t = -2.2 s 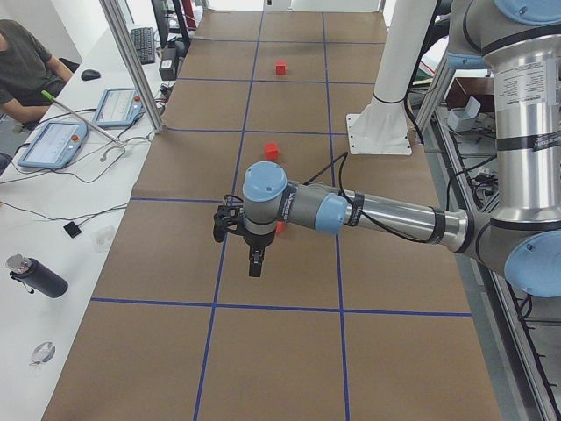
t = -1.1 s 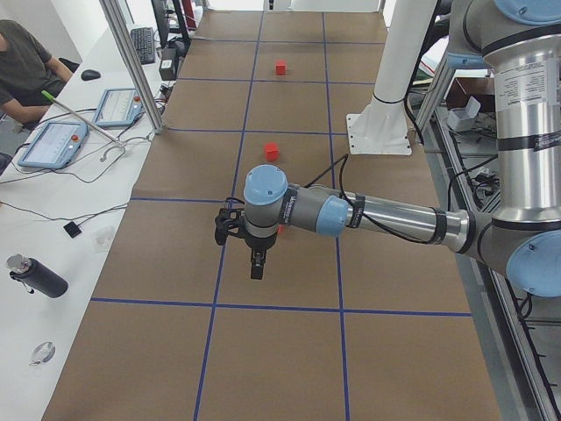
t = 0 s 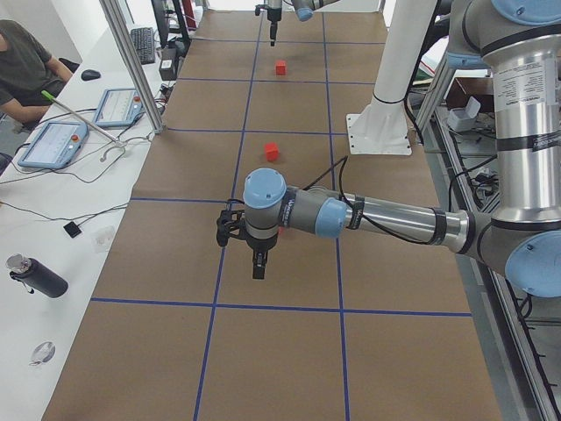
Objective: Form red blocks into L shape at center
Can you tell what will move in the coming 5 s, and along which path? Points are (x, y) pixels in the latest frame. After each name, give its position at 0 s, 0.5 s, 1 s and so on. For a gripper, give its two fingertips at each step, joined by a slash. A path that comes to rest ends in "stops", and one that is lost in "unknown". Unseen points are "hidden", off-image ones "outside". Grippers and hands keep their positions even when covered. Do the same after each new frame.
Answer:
red cube: (280, 68) (280, 68) (280, 68) (280, 68) (280, 69) (277, 76) (276, 92) (279, 111) (282, 126) stops
robot's right gripper: (273, 47)/(274, 42) (278, 59)/(279, 53) (281, 64)/(282, 58) (282, 69)/(283, 62) (283, 71)/(283, 66) (279, 75)/(279, 71) (280, 98)/(281, 92) (284, 122)/(285, 116) (285, 130)/(287, 124) stops

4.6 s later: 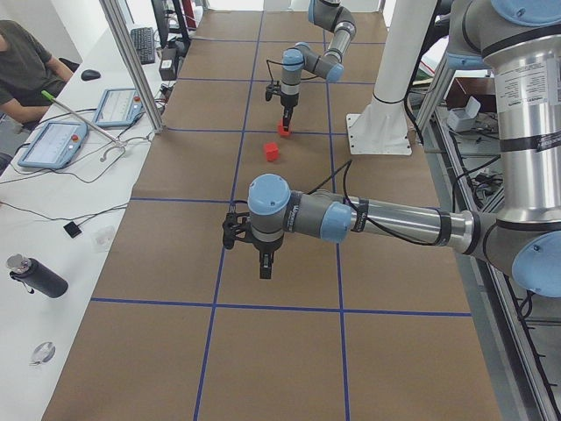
red cube: (271, 151) (271, 151) (271, 151) (271, 151) (271, 151) (271, 151) (271, 151) (271, 152) (268, 148) (265, 143) (263, 134)
robot's left gripper: (266, 273)/(268, 243) (266, 272)/(268, 243) (266, 269)/(268, 239) (265, 226)/(267, 198) (266, 175)/(265, 152) (275, 149)/(271, 131) (279, 152)/(274, 137) (275, 155)/(270, 141) (271, 158)/(267, 146) (263, 146)/(262, 138) (257, 133)/(256, 126)
robot's right gripper: (286, 131)/(288, 125) (287, 131)/(288, 125) (287, 130)/(289, 119) (284, 101)/(287, 92) (274, 71)/(276, 63) (272, 53)/(273, 45) stops

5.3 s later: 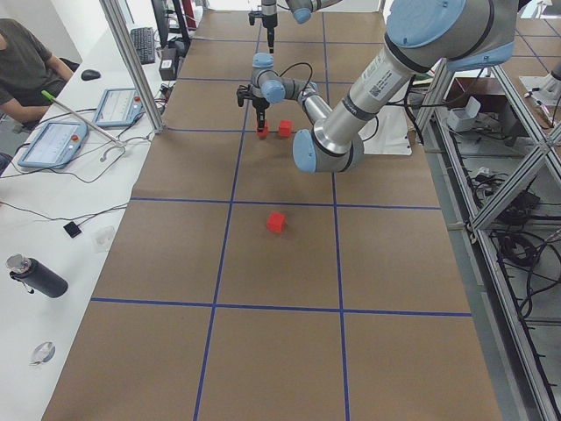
red cube: (262, 130) (266, 128) (268, 127) (270, 127) (271, 127) (273, 128) (275, 129) (277, 129) stops
robot's left gripper: (261, 132)/(260, 125) (264, 130)/(264, 123) (267, 130)/(267, 123) (268, 129)/(267, 122) (269, 130)/(268, 123) (270, 132)/(270, 124) (271, 131)/(271, 124) (273, 134)/(273, 126) (276, 134)/(276, 126) stops

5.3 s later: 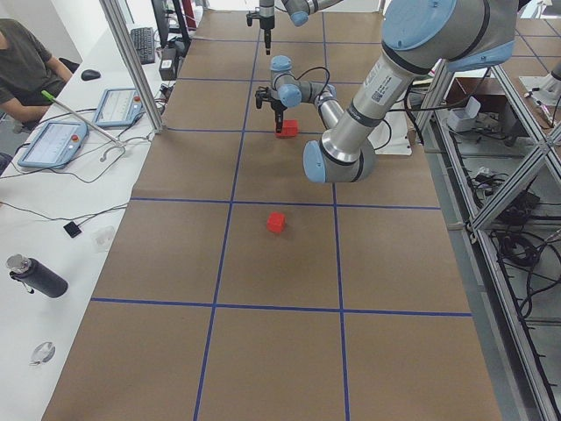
robot's left gripper: (279, 133)/(278, 125) (280, 133)/(280, 122) (281, 127)/(281, 113) (277, 150)/(279, 134) (265, 193)/(273, 175) (262, 219)/(273, 201) (262, 220)/(273, 202) (260, 222)/(271, 204) (259, 224)/(269, 206) (262, 226)/(271, 208) (268, 229)/(275, 211)

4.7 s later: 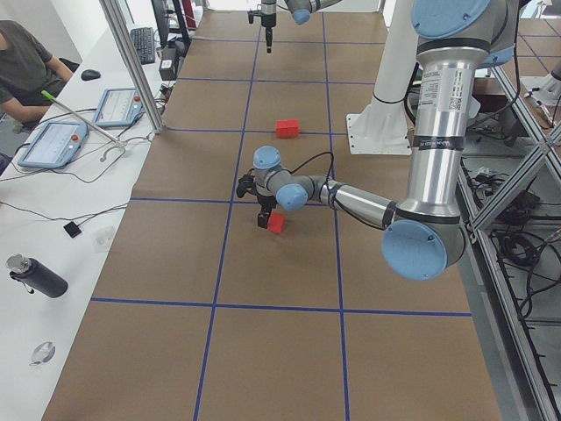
red cube: (276, 223) (276, 210) (277, 197) (276, 173) (277, 148) (277, 136) stops
robot's left gripper: (265, 227)/(273, 209) (269, 230)/(276, 213) (272, 218)/(276, 208) (271, 181)/(272, 170) (278, 154)/(271, 146) (284, 143)/(273, 140) (285, 142)/(273, 141) stops

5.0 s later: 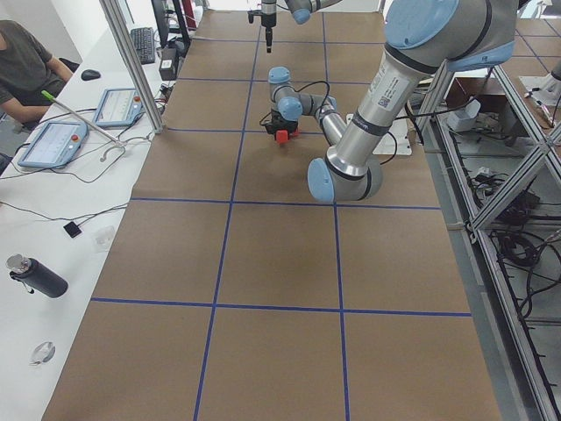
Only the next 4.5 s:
robot's left gripper: (288, 139)/(277, 140) (288, 138)/(277, 139) (288, 139)/(277, 139) (288, 139)/(277, 139) (290, 138)/(275, 138) (292, 135)/(273, 136) (292, 136)/(273, 137) (296, 142)/(276, 143) (303, 143)/(284, 144) (306, 142)/(287, 143)

